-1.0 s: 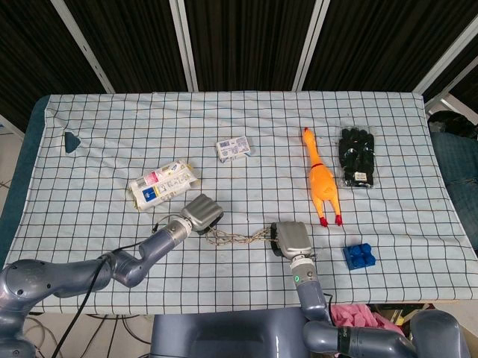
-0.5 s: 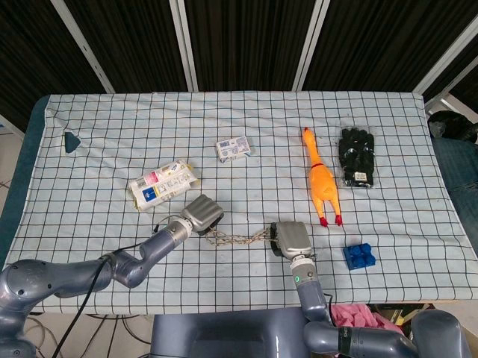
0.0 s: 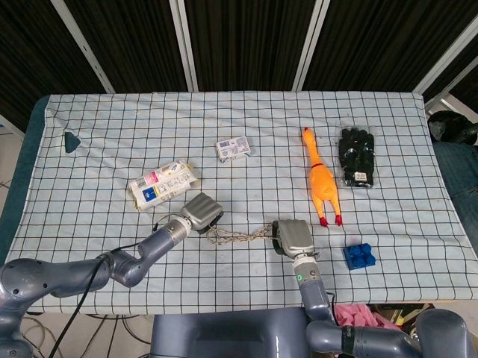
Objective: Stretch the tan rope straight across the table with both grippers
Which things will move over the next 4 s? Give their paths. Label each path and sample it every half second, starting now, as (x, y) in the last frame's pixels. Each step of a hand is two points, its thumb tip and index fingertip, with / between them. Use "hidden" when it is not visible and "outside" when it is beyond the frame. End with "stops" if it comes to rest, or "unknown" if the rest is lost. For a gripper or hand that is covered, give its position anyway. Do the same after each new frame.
tan braided rope: (240, 236) (244, 223) (245, 207) (252, 195) (252, 202) (252, 213) (250, 217) stops
left robot hand: (208, 228)/(212, 225) (199, 216)/(202, 213) (166, 195)/(170, 192) (134, 186)/(137, 183) (118, 193)/(121, 190) (107, 204)/(110, 200) (114, 216)/(119, 209) (106, 219)/(121, 192) (74, 230)/(82, 188)
right robot hand: (276, 239)/(275, 235) (291, 232)/(291, 227) (330, 218)/(330, 213) (364, 210)/(365, 205) (383, 209)/(384, 204) (393, 210)/(394, 207) (386, 223)/(389, 210) (389, 222)/(400, 183) (397, 226)/(409, 178)

